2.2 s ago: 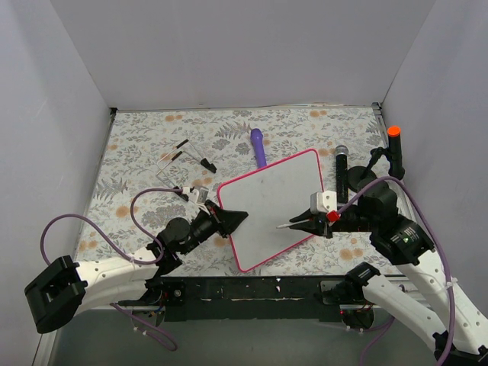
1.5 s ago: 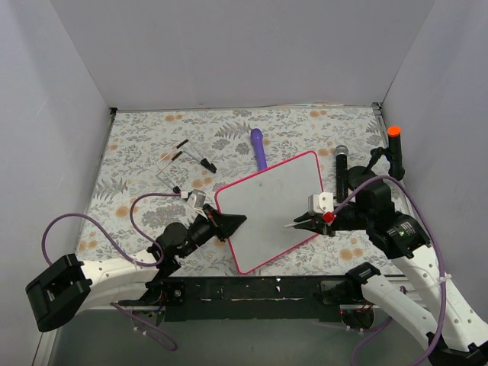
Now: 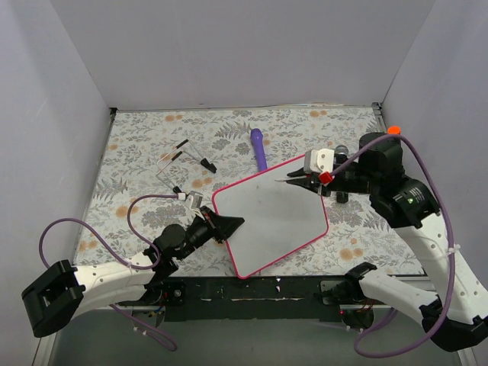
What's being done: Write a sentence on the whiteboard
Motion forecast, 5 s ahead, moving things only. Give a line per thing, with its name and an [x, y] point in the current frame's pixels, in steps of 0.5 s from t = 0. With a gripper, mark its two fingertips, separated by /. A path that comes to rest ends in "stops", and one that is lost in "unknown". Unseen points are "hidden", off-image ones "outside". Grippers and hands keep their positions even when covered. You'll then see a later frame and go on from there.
pink-framed whiteboard: [270, 216] [271, 215] [274, 215] [269, 219] [268, 218] [269, 213] [271, 207] [271, 202] stops
white marker with red ink: [291, 179] [294, 196] [279, 216] [250, 197] [266, 168] [273, 172] [262, 185] [259, 178] [258, 178] [258, 180] [259, 184]
robot's left gripper: [243, 218]/[244, 218] [244, 215]/[245, 216] [248, 216]/[249, 216] [241, 217]/[242, 218] [241, 217]/[242, 217] [241, 214]/[242, 214] [246, 204]/[247, 204] stops
robot's right gripper: [285, 179]/[285, 176] [287, 196]/[287, 193] [273, 216]/[272, 213] [242, 197]/[242, 194] [269, 145]/[269, 142] [265, 184]/[265, 181] [257, 185]/[257, 182] [254, 178]/[254, 175] [252, 174]/[253, 171] [251, 175]/[252, 173] [254, 187]/[255, 184]

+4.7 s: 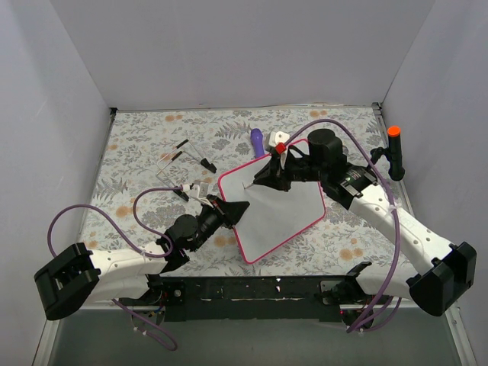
white marker with red ink: [258, 181] [259, 186] [259, 180] [258, 175] [261, 173] [264, 183] [263, 187] [261, 184] [264, 178] stops
robot's right gripper: [253, 180]/[253, 178] [254, 186]/[255, 184] [251, 178]/[252, 175] [254, 172]/[255, 170] [257, 171]/[257, 169] [260, 182]/[261, 180] [258, 186]/[258, 183] [254, 183]/[255, 181] [260, 177]/[261, 175] [262, 174]/[262, 172] [261, 178]/[262, 176]

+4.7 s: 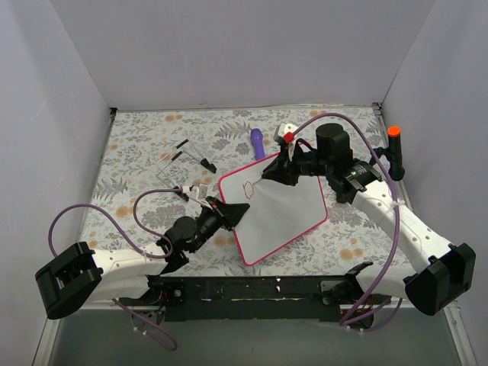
white marker with red ink: [265, 175] [266, 181] [267, 183] [266, 179] [269, 174] [277, 175] [279, 179] [277, 181] [272, 180] stops
robot's right gripper: [261, 174]/[262, 172] [262, 182]/[263, 179] [262, 181]/[262, 179] [262, 175]/[262, 173] [263, 174]/[264, 172] [273, 173]/[274, 171] [276, 180]/[276, 177] [274, 179]/[274, 177] [267, 178]/[267, 176] stops

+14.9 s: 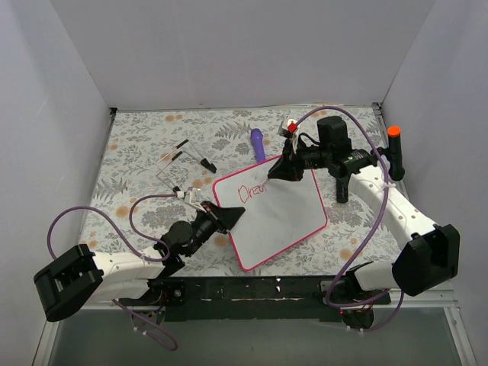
white marker with red ink: [271, 175] [271, 174] [277, 173] [283, 173] [287, 175] stops
robot's right gripper: [267, 174]/[268, 172] [268, 171]/[269, 170] [269, 173]/[269, 171] [281, 173]/[282, 171] stops

